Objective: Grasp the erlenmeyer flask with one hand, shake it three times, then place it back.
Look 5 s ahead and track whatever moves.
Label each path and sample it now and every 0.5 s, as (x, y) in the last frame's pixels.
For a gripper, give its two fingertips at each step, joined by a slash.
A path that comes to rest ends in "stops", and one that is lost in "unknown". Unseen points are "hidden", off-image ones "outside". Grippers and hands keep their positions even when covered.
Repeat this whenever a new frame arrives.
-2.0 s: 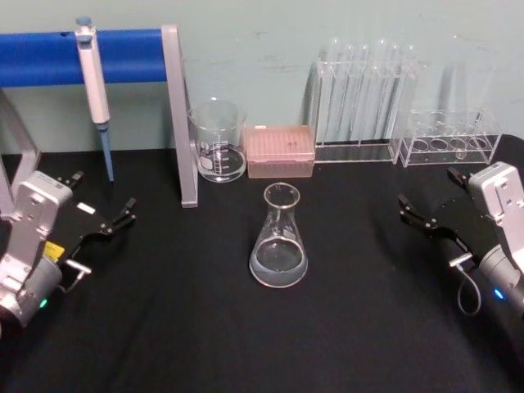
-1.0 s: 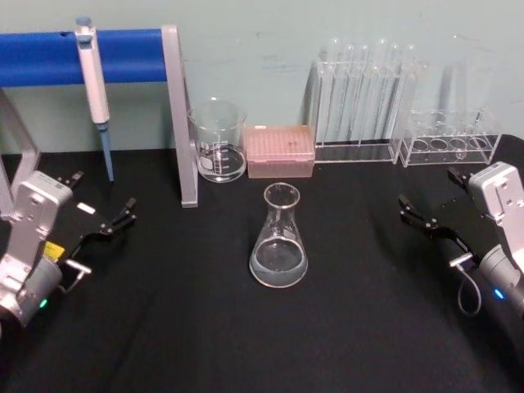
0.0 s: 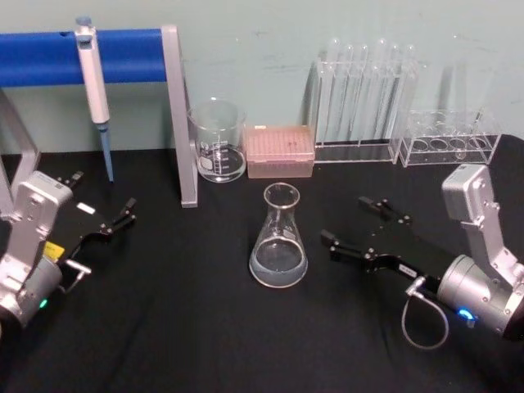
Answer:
glass erlenmeyer flask: (279, 239) (279, 239) (279, 239) (279, 239) (279, 239) (279, 239) (280, 238) (281, 218) (282, 186) (283, 160) (282, 161)
robot's right gripper: (327, 236)/(364, 204) (294, 242)/(328, 207) (276, 235)/(309, 200) (261, 226)/(294, 192) (257, 221)/(290, 187) (257, 220)/(290, 187) (264, 212)/(282, 193) (267, 206)/(283, 191) (271, 161)/(289, 147) (269, 123)/(288, 108) (266, 123)/(285, 108)

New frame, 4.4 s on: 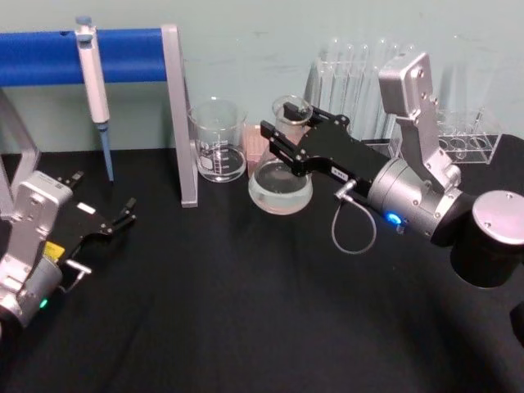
glass erlenmeyer flask: (283, 160) (282, 161) (281, 162) (281, 164) (279, 166) (277, 168) (254, 182) (227, 204) (216, 214) (232, 201) (270, 173)
robot's right gripper: (270, 126)/(289, 111) (266, 122)/(286, 107) (265, 128)/(284, 113) (267, 131)/(286, 116) (266, 133)/(285, 118) (261, 135)/(279, 120) (236, 148)/(254, 132) (205, 170)/(223, 152) (190, 184)/(207, 165) (206, 171)/(224, 153) (256, 138)/(276, 124)

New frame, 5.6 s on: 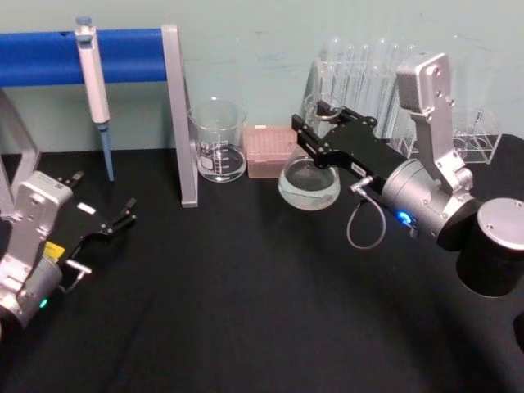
glass erlenmeyer flask: (313, 156) (305, 161) (274, 180) (240, 203) (223, 213) (256, 191) (303, 168) (323, 160) (334, 157) (310, 169) (286, 180)
robot's right gripper: (301, 122)/(322, 110) (306, 121)/(327, 110) (254, 148)/(274, 134) (216, 173)/(234, 157) (200, 182)/(218, 164) (236, 158)/(255, 143) (290, 133)/(310, 121) (312, 125)/(333, 114) (324, 123)/(345, 112) (303, 130)/(323, 118) (266, 145)/(285, 131)

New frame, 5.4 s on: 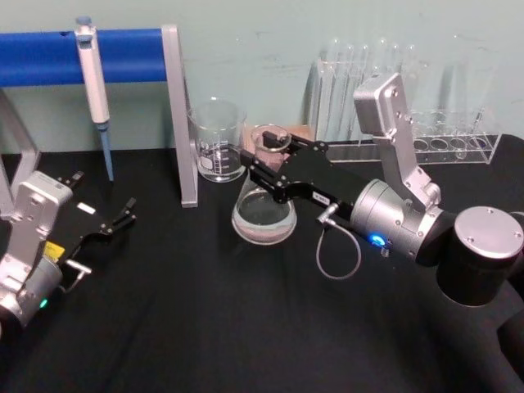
glass erlenmeyer flask: (266, 189) (261, 193) (258, 200) (260, 212) (259, 223) (259, 231) (260, 235) (260, 238) stops
robot's right gripper: (249, 156)/(268, 141) (243, 161)/(261, 146) (242, 168)/(259, 152) (245, 181)/(261, 166) (244, 193)/(259, 178) (243, 201)/(258, 186) (243, 206)/(259, 191) (244, 210)/(259, 195) (243, 212)/(258, 197) (243, 212)/(258, 197) (240, 214)/(261, 193)

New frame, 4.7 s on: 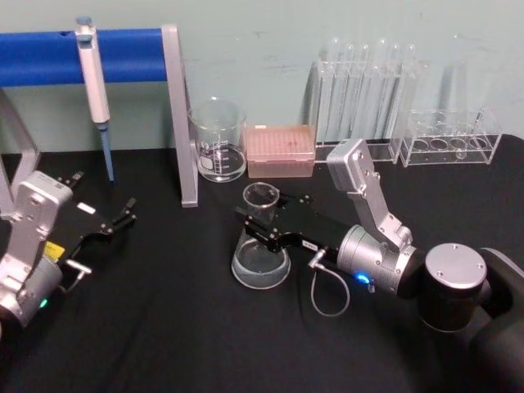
robot's right gripper: (243, 212)/(258, 196) (237, 217)/(264, 190) (234, 221)/(268, 188) (259, 227)/(291, 193) (294, 225)/(327, 191) (328, 175)/(372, 155) (335, 188)/(380, 174) (332, 201)/(376, 186) stops

